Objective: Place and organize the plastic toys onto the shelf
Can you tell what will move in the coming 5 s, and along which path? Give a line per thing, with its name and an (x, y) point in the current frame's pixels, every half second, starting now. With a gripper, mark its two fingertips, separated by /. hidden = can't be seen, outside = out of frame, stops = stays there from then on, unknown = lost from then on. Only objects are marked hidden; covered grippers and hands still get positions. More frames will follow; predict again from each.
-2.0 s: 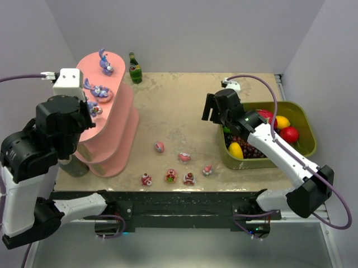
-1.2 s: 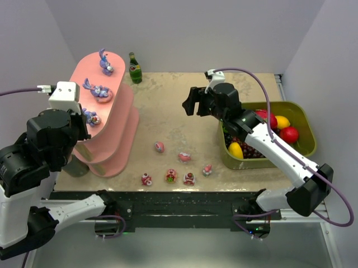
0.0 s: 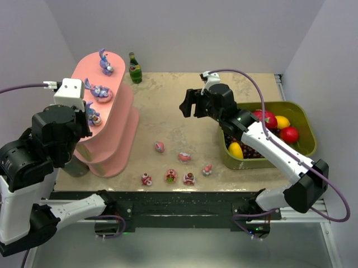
robot's left gripper: (81, 113)/(86, 114) (75, 111)/(83, 111) (65, 100)/(81, 100) (71, 75)/(89, 76) (81, 74)/(99, 76) (77, 74)/(96, 77) (75, 75)/(95, 77) (90, 72)/(112, 76) (102, 72)/(128, 81) (105, 79)/(131, 89) (105, 82)/(131, 93)
robot's right gripper: (180, 106)/(196, 104) (180, 106)/(196, 104) (153, 109)/(165, 101) (116, 115)/(116, 114) (102, 115)/(103, 114) (97, 115)/(97, 115) (99, 113)/(99, 113) (138, 118)/(152, 108) (176, 154)/(195, 148) (180, 149)/(195, 141) (177, 161)/(187, 150)

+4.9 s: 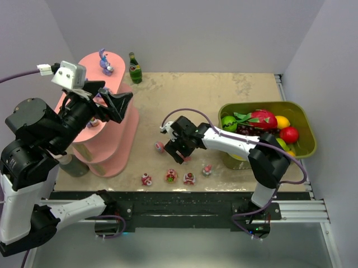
pink toy with white frill: (185, 157) (184, 157) (178, 146) (173, 138) (172, 135) (172, 135) (172, 135) (172, 135) hidden hidden (164, 133)
robot's left gripper: (105, 82)/(131, 92) (103, 81)/(129, 91) (100, 80)/(128, 90) (100, 80)/(128, 90) (98, 80)/(126, 89) (95, 79)/(124, 87) stops
robot's right gripper: (177, 161)/(186, 149) (180, 156)/(183, 154) (175, 143)/(182, 143) (171, 131)/(177, 133) (165, 128)/(180, 130) (163, 126)/(177, 120) (161, 133)/(173, 124) (170, 142)/(177, 131) (171, 135)/(174, 132) (159, 139)/(170, 135) (160, 137)/(175, 132)

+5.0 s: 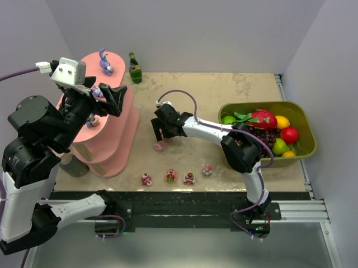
robot's left gripper: (96, 77)/(125, 86) (96, 77)/(125, 86) (98, 77)/(127, 86) (97, 78)/(126, 86) (97, 79)/(126, 87) (96, 79)/(125, 87) (92, 78)/(121, 86) (89, 77)/(118, 85) stops
robot's right gripper: (160, 137)/(175, 132) (160, 137)/(174, 129) (161, 138)/(173, 129) (160, 137)/(172, 129) (161, 134)/(170, 128) (161, 132)/(170, 127) (140, 113)/(149, 105) (114, 137)/(122, 125) (110, 148)/(118, 137) (107, 151)/(115, 139) (107, 152)/(115, 141)

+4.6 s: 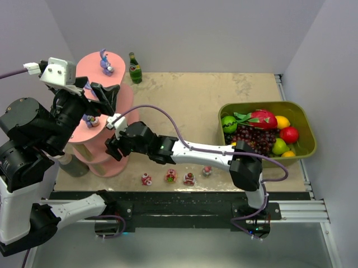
robot's left gripper: (87, 77)/(117, 85) (87, 78)/(117, 85) (85, 79)/(115, 86) (85, 79)/(115, 87) (85, 79)/(115, 87) (85, 80)/(115, 87) (85, 83)/(115, 89) (96, 80)/(125, 87) (87, 80)/(117, 86) (81, 83)/(111, 89) (81, 84)/(111, 90)
robot's right gripper: (107, 151)/(115, 139) (106, 153)/(115, 141) (104, 154)/(112, 142) (101, 152)/(109, 140) (98, 151)/(107, 139) (102, 151)/(111, 139) (105, 151)/(114, 139) (102, 151)/(111, 139) stops

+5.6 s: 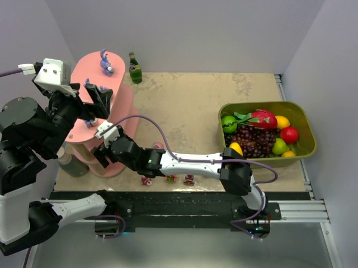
robot's left gripper: (80, 84)/(110, 90) (80, 84)/(111, 90) (76, 82)/(107, 88) (65, 85)/(97, 90) (64, 85)/(96, 90) (64, 85)/(95, 90) (62, 85)/(94, 90) (62, 85)/(94, 90) (62, 85)/(94, 90) (59, 86)/(91, 90) (56, 87)/(88, 91)
robot's right gripper: (97, 154)/(112, 139) (108, 159)/(122, 142) (117, 158)/(126, 148) (113, 146)/(116, 143) (116, 145)/(119, 143) (113, 143)/(116, 141) (127, 143)/(131, 139) (156, 147)/(171, 139) (160, 148)/(168, 143) (162, 146)/(165, 139) (159, 147)/(171, 134)

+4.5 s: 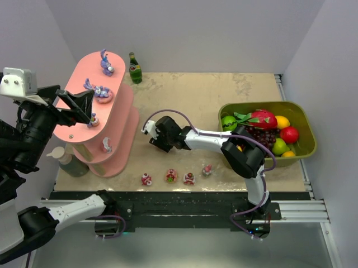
robot's left gripper: (59, 86)/(91, 90) (56, 87)/(88, 91) (56, 87)/(88, 91) (56, 87)/(88, 91) (55, 87)/(87, 90) (54, 87)/(86, 91) (73, 95)/(103, 101) (80, 105)/(107, 112) (88, 111)/(113, 120) stops
robot's right gripper: (162, 146)/(165, 139) (159, 147)/(171, 134) (154, 152)/(165, 149) (163, 152)/(164, 152) (166, 142)/(166, 142) (166, 146)/(173, 144) (159, 144)/(169, 140) (155, 143)/(165, 137) (155, 144)/(165, 137) (150, 142)/(162, 135) (149, 141)/(162, 134)

